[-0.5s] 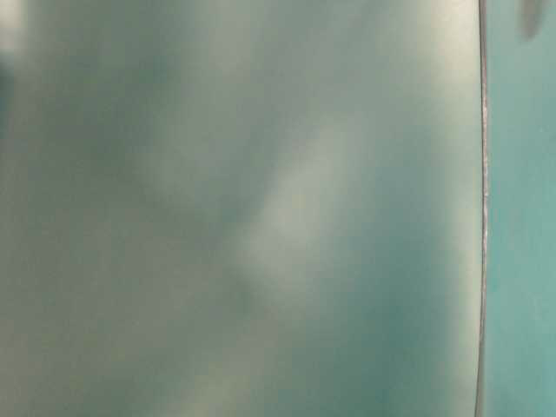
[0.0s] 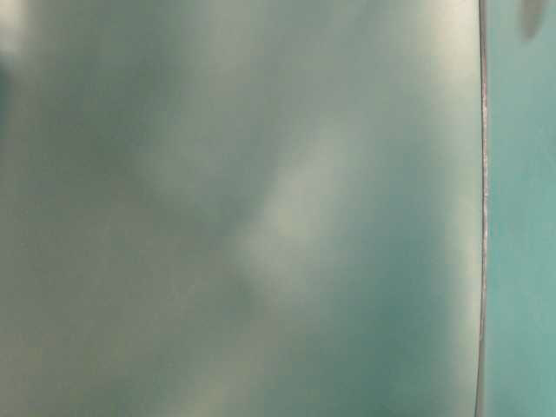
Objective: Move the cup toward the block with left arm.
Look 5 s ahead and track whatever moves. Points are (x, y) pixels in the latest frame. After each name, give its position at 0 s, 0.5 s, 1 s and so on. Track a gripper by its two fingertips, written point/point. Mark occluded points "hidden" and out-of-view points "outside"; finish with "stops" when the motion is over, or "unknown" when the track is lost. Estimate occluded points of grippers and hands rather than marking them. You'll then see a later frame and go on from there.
robot's left gripper: outside (277, 376)/(276, 380) (282, 200)/(280, 184) (307, 111)/(308, 72) (367, 63)/(375, 13) (416, 3)/outside (434, 17)/outside outside outside outside outside

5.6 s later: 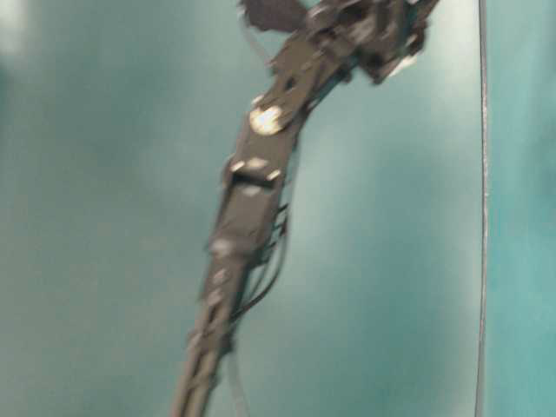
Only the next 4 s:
orange cup: hidden (406, 10) (450, 25) (464, 52) (467, 65) stops
robot's left gripper: outside (390, 19)/outside (435, 35)/outside (452, 58)/(481, 24) (445, 66)/(472, 33) stops

